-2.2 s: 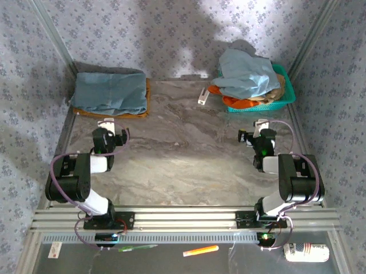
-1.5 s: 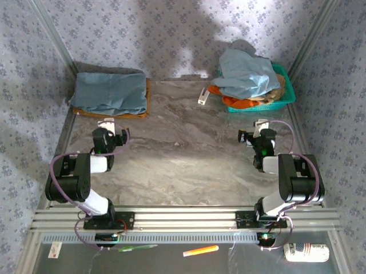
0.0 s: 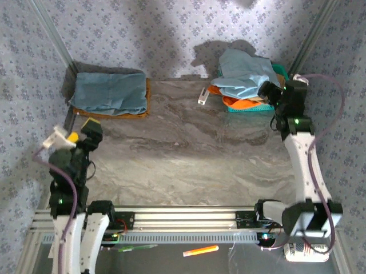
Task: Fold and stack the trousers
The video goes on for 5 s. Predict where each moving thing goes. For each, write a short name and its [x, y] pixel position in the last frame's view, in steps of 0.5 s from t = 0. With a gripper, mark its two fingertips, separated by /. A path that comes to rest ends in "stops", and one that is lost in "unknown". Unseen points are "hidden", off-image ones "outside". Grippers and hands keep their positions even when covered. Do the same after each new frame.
light blue trousers: [245, 74] [243, 74] [242, 74] [236, 69] [215, 72] [190, 130] [174, 166] [172, 166] [172, 166] [172, 165] [175, 162]
robot's left gripper: [77, 132]/[92, 119] [100, 145]/[113, 132] [109, 147]/[121, 135] [115, 147]/[127, 137] [114, 144]/[125, 134] [106, 147]/[120, 135] [88, 153]/[102, 138] [125, 176]/[142, 167] [131, 186]/[147, 181] [133, 178]/[134, 178] [127, 154]/[127, 154]
robot's right gripper: [267, 86]/[287, 98] [254, 76]/[269, 88] [253, 81]/[253, 81] [255, 57]/[256, 57] [237, 52]/[238, 52] [180, 97]/[185, 94] [179, 126]/[195, 121] [233, 159]/[249, 166] [232, 175]/[246, 183] [236, 181]/[237, 181] [239, 154]/[239, 154]

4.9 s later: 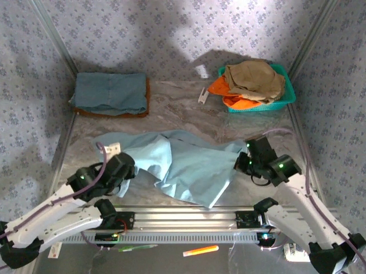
light blue trousers: [174, 164] [175, 155] [174, 157] [174, 157] [174, 157] [177, 156] [179, 158] [178, 163] [177, 153] stops
robot's left gripper: [128, 164]/[128, 164] [122, 139]/[122, 139] [115, 152]/[136, 145] [109, 187]/[130, 175] [114, 187]/[127, 178] [121, 176]/[121, 175] [109, 140]/[110, 140] [101, 138]/[102, 138] [89, 125]/[90, 125] [92, 132]/[109, 118] [126, 185]/[144, 177]
robot's right gripper: [238, 164]/[238, 164] [235, 126]/[235, 126] [230, 133]/[243, 138] [227, 156]/[241, 162] [232, 172]/[244, 184] [241, 171]/[241, 171] [258, 144]/[258, 145] [274, 134]/[274, 134] [252, 106]/[256, 109] [241, 124]/[254, 130] [242, 173]/[254, 182]

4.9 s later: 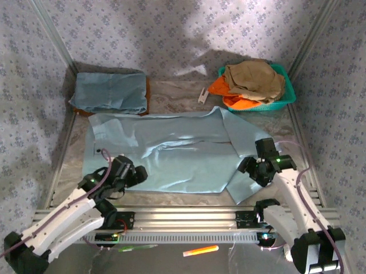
light blue trousers: [175, 152] [175, 152] [178, 150] [180, 150] [182, 156] [183, 156] [183, 156] [183, 156] [183, 156] [183, 157] [180, 159]
robot's left gripper: [125, 181]/[143, 173] [129, 183]/[143, 176] [130, 175]/[130, 175] [116, 164]/[116, 164] [113, 168]/[129, 157] [120, 172]/[136, 159] [109, 178]/[121, 161] [98, 155]/[111, 138] [101, 156]/[113, 139] [126, 151]/[142, 139] [118, 170]/[129, 154]
robot's right gripper: [242, 169]/[255, 178] [245, 178]/[249, 182] [254, 164]/[254, 164] [280, 151]/[280, 151] [277, 145]/[286, 157] [228, 161]/[237, 166] [230, 161]/[241, 166] [187, 156]/[188, 156] [156, 179]/[157, 179] [217, 135]/[225, 136] [241, 145]/[251, 148]

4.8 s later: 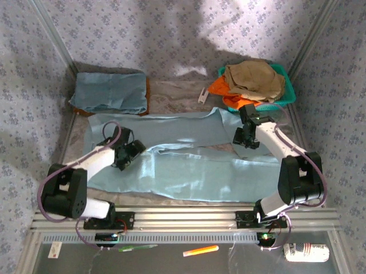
light blue trousers: [183, 157] [175, 161] [172, 163] [172, 163] [170, 165] [171, 164] [172, 164] [172, 164] [172, 164] [170, 166] [167, 169]
robot's left gripper: [127, 163]/[141, 150] [108, 176]/[117, 159] [108, 169]/[118, 153] [120, 155]/[133, 142] [139, 149]/[155, 141] [139, 148]/[156, 140] [157, 145]/[174, 142] [191, 144]/[205, 149] [194, 147]/[201, 150] [193, 150]/[193, 150] [175, 153]/[175, 153]
robot's right gripper: [238, 142]/[247, 145] [233, 146]/[244, 149] [226, 155]/[232, 155] [234, 133]/[234, 133] [220, 123]/[221, 123] [249, 119]/[249, 119] [250, 113]/[266, 121] [248, 145]/[255, 147] [248, 137]/[261, 141] [253, 142]/[253, 142] [252, 149]/[252, 149]

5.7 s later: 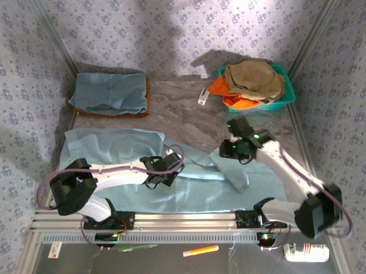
light blue trousers: [163, 174] [163, 174] [163, 174] [165, 173] [166, 172] [166, 172] [165, 168] [165, 167] [165, 167] [167, 165] [169, 163]
robot's left gripper: [168, 174]/[168, 174] [168, 174]/[168, 174] [168, 173]/[168, 173] [169, 172]/[169, 172] [168, 166]/[179, 171] [163, 145]/[180, 149] [174, 143]/[190, 147] [212, 131]/[227, 136] [229, 138]/[229, 138] [227, 117]/[227, 117] [216, 121]/[231, 123]
robot's right gripper: [223, 153]/[231, 154] [212, 159]/[222, 156] [223, 153]/[223, 153] [268, 143]/[268, 143] [253, 137]/[262, 142] [242, 147]/[242, 147] [228, 136]/[236, 136] [254, 143]/[267, 150] [255, 154]/[265, 163] [259, 159]/[266, 171] [257, 152]/[261, 157]

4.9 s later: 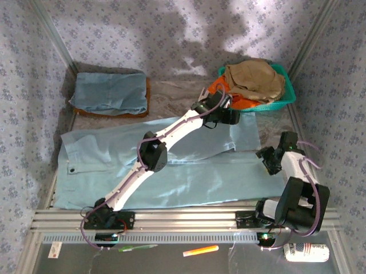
light blue trousers: [168, 163] [173, 164] [178, 164] [179, 164] [180, 164] [184, 163] [186, 163] [186, 163] [186, 162] [186, 159] [185, 156]
robot's left gripper: [221, 117]/[235, 118] [187, 120]/[205, 121] [135, 136]/[152, 129] [123, 161]/[141, 152] [105, 156]/[121, 142] [82, 144]/[91, 126] [82, 139]/[90, 128] [85, 147]/[95, 138] [95, 141]/[97, 138] [88, 126]/[88, 126] [81, 117]/[81, 117]
robot's right gripper: [258, 156]/[265, 167] [253, 139]/[254, 139] [273, 146]/[273, 146] [224, 153]/[224, 153] [229, 172]/[230, 172] [237, 168]/[237, 168] [227, 159]/[228, 160] [229, 159]/[230, 160] [229, 159]/[230, 159] [230, 161]/[230, 161] [231, 165]/[231, 165]

